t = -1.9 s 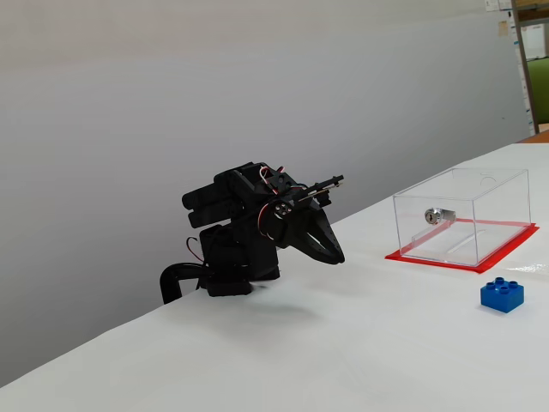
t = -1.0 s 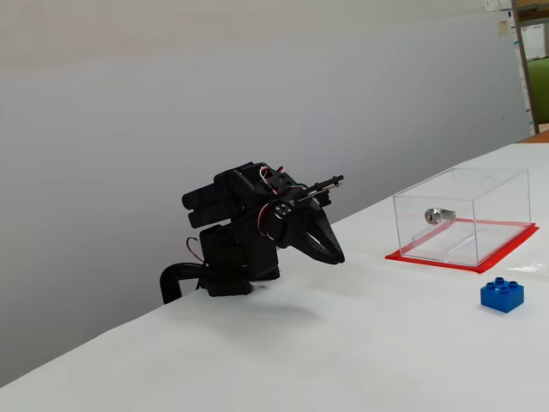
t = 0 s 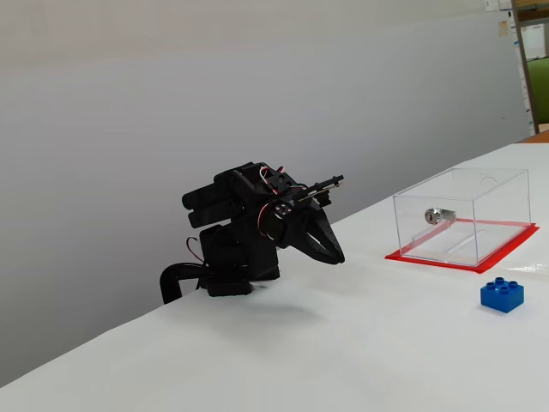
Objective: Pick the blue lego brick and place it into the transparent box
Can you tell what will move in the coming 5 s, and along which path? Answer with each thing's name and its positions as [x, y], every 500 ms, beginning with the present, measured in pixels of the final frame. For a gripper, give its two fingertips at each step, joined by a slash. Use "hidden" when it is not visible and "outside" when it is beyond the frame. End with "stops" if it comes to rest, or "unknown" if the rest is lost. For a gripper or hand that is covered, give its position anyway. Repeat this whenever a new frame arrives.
black robot gripper: [336, 263]/[343, 260] [336, 263]/[343, 260] [336, 263]/[343, 260] [336, 263]/[343, 260] [336, 263]/[343, 260] [336, 263]/[343, 260] [338, 262]/[345, 260] [343, 262]/[349, 259] [341, 240]/[346, 238] [343, 197]/[349, 194] [359, 148]/[365, 146]

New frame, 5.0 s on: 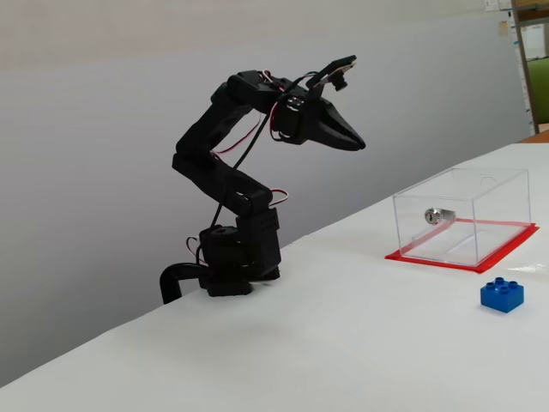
black robot gripper: [359, 148]/[365, 146] [394, 133]/[401, 129] [407, 170]/[420, 158] [408, 205]/[431, 185] [428, 233]/[452, 211] [448, 261]/[474, 236] [461, 270]/[488, 243] [474, 280]/[503, 250] [480, 294]/[510, 263] [481, 312]/[512, 280] [492, 310]/[511, 280]

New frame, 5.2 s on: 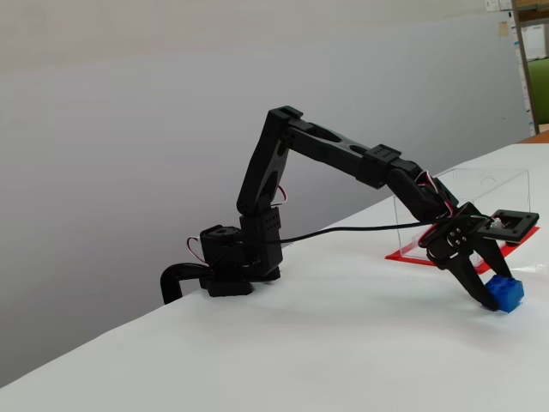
blue lego brick: [504, 294] [506, 289] [512, 258] [489, 196] [458, 132] [454, 108] [471, 113] [469, 127] [470, 168] [476, 227] [475, 232]
black robot gripper: [496, 309]/[510, 281] [498, 304]/[513, 276] [504, 273]/[517, 246] [483, 209]/[493, 184] [453, 144]/[460, 119] [452, 119]/[455, 98] [474, 123]/[472, 108] [473, 136]/[468, 122] [471, 143]/[465, 128] [472, 147]/[466, 129] [470, 140]/[466, 129]

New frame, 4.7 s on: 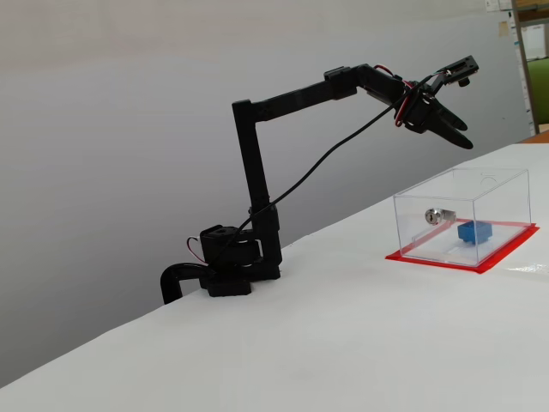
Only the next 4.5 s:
black robot gripper: [472, 147]/[466, 129] [468, 136]/[467, 130] [449, 132]/[450, 127] [430, 128]/[434, 124] [390, 139]/[395, 135] [357, 174]/[362, 170] [345, 220]/[351, 217] [340, 258]/[347, 255] [334, 261]/[341, 259] [331, 266]/[337, 264]

